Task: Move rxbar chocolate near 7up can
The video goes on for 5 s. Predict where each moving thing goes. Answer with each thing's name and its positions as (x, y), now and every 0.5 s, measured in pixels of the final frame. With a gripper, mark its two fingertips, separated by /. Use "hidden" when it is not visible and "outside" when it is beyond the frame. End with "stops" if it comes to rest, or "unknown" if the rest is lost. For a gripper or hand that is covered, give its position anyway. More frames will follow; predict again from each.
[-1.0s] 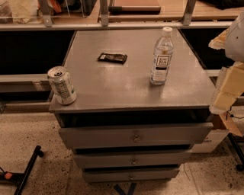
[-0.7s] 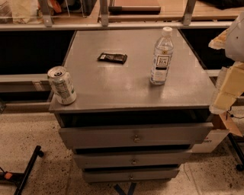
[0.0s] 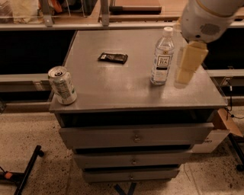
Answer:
robot gripper: (180, 86)/(174, 28) (167, 67)/(164, 25) (149, 52)/(146, 21) (131, 55)/(128, 27) (123, 59)/(120, 32) (119, 64)/(117, 38) (116, 64)/(116, 41) (116, 65)/(116, 44) (116, 66)/(117, 47) (115, 69)/(117, 51) (115, 71)/(117, 53)

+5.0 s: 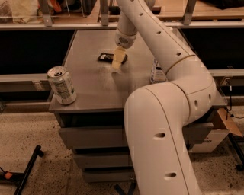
black rxbar chocolate bar: (112, 58) (112, 58) (110, 60) (109, 60) (109, 59) (105, 60) (100, 62) (97, 64) (96, 68) (90, 70) (86, 71)
robot gripper: (115, 71)/(117, 53) (114, 70)/(116, 54) (114, 66)/(115, 58) (113, 66)/(114, 58) (112, 64)/(113, 56) (110, 65)/(110, 57) (108, 66)/(108, 58) (106, 68)/(105, 60) (105, 72)/(104, 64) (100, 74)/(98, 64) (96, 76)/(94, 66)

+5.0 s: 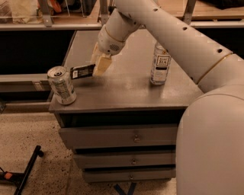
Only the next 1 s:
robot gripper: (96, 76)/(94, 66) (92, 77)/(89, 65) (91, 75)/(87, 62)

